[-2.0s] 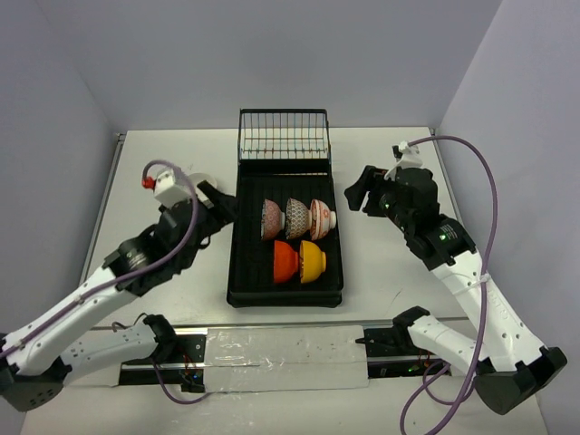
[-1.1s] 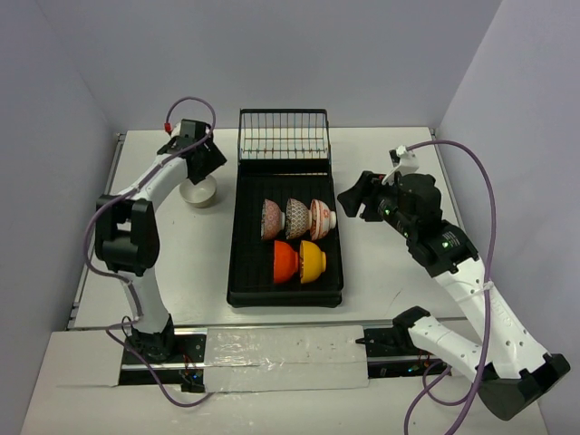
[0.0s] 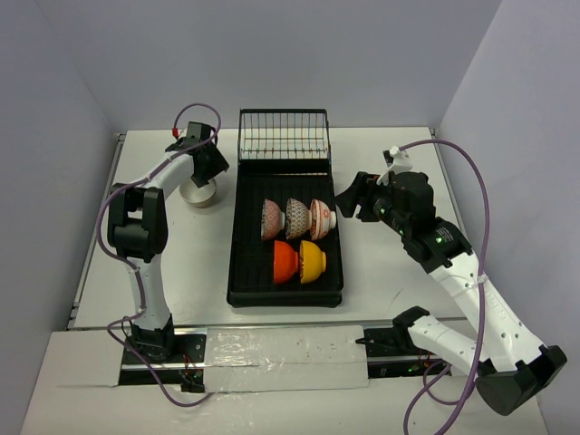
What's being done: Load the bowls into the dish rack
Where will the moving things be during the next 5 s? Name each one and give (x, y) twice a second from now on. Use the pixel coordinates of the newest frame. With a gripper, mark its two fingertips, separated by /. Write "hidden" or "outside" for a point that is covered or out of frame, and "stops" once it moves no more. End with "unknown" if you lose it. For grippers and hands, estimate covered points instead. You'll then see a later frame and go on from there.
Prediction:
beige ceramic bowl: (198, 191) (195, 192) (193, 193) (200, 184) (214, 168) (260, 142) (282, 135) (284, 120) (273, 128) (268, 133) (268, 136)
robot's left gripper: (209, 182)/(224, 170) (210, 185)/(216, 181) (209, 181)/(210, 180) (215, 181)/(216, 181) (228, 154)/(229, 153) (273, 123)/(273, 123) (296, 121)/(297, 121) (294, 111)/(294, 111) (281, 123)/(282, 123) (276, 130)/(276, 130) (277, 135)/(280, 134)
robot's right gripper: (335, 198)/(357, 199) (335, 198)/(356, 199) (335, 198)/(356, 199) (334, 198)/(356, 199) (335, 198)/(356, 199) (334, 199)/(355, 200) (327, 204)/(348, 205) (320, 209)/(340, 210) (316, 216)/(336, 216) stops

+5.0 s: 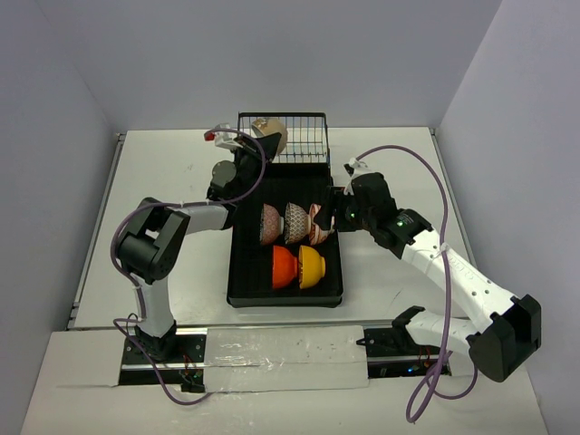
beige ceramic bowl: (269, 135) (259, 145) stops
robot's left gripper: (277, 134)/(279, 133) (272, 146)/(277, 144) (273, 151)/(280, 147) (274, 155)/(282, 151) (274, 157)/(283, 152) (268, 167)/(280, 161) (266, 168)/(279, 161) (245, 155)/(265, 149) (215, 137)/(243, 128) (206, 165)/(238, 161) (191, 193)/(223, 190)
robot's right gripper: (314, 218)/(334, 218) (314, 220)/(334, 219) (314, 220)/(333, 220) (314, 220)/(334, 220) (314, 220)/(333, 220) (314, 220)/(333, 220) (314, 220)/(333, 220) (315, 218)/(335, 217) (325, 202)/(347, 202) (338, 201)/(362, 202) (355, 199)/(385, 200)

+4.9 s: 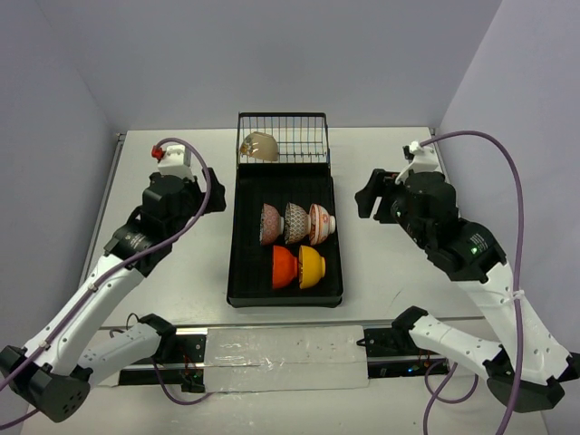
robot's left gripper: (190, 190)/(223, 187) (191, 193)/(223, 190) (199, 200)/(231, 199) (198, 200)/(230, 198) (191, 197)/(224, 193) (189, 197)/(221, 192) (185, 196)/(218, 190) (183, 195)/(216, 189) stops
robot's right gripper: (355, 194)/(383, 195) (351, 211)/(383, 207) (362, 222)/(396, 217) (356, 222)/(391, 217) (347, 218)/(382, 212) (313, 182)/(349, 175) (270, 165)/(300, 149) (261, 157)/(290, 144) (254, 145)/(281, 135) (250, 145)/(276, 137) (250, 143)/(272, 135)

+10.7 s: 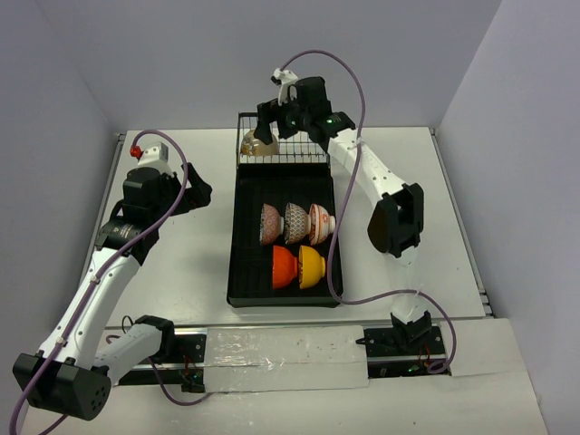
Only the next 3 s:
robot's left gripper: (180, 195)/(210, 187) (180, 195)/(209, 187) (179, 194)/(209, 186) (181, 192)/(210, 184) (188, 190)/(218, 186) (205, 195)/(232, 195) (206, 196)/(233, 195)
robot's right gripper: (254, 134)/(277, 123) (269, 125)/(296, 114) (301, 170)/(333, 161) (335, 215)/(368, 209) (337, 215)/(370, 213) stops

